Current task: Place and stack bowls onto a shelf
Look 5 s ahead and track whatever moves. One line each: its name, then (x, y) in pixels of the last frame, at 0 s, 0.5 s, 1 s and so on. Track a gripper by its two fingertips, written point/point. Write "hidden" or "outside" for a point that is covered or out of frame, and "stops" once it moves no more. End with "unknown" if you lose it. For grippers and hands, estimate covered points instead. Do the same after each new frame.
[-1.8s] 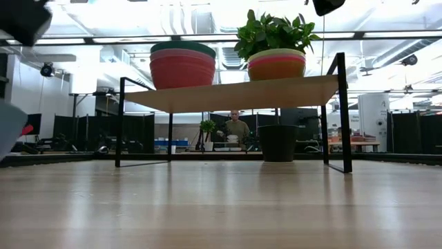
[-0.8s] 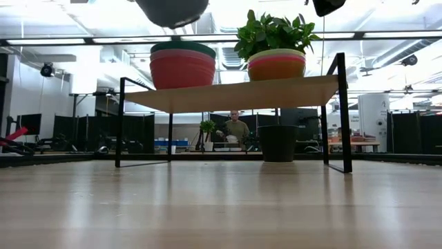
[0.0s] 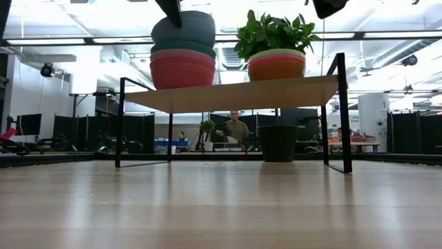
gray-blue plastic bowl: (184, 34) (183, 40) (183, 40) (182, 47) (181, 55) stops
robot's left gripper: (179, 28)/(179, 28) (180, 16)/(179, 14) (198, 1)/(198, 0) (196, 21)/(196, 21) (188, 31)/(188, 31) (161, 34)/(161, 34) (151, 4)/(151, 4) outside (118, 22)/(118, 22) (106, 38)/(106, 38) (102, 43)/(102, 43)
robot's right gripper: outside outside outside outside outside outside outside (298, 9)/(294, 13) (313, 14)/(309, 18) (336, 19)/(331, 23) (347, 31)/(342, 35)

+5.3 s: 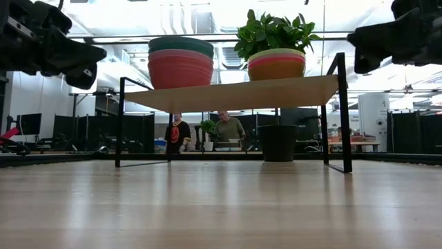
robot's left gripper: (104, 53)/(104, 53) (99, 54)/(99, 54) (96, 58)/(96, 58) (105, 70)/(105, 70) stops
robot's right gripper: (356, 28)/(351, 31) (366, 23)/(360, 27) (364, 30)/(359, 33) (364, 38)/(359, 41) (353, 56)/(350, 59) stops

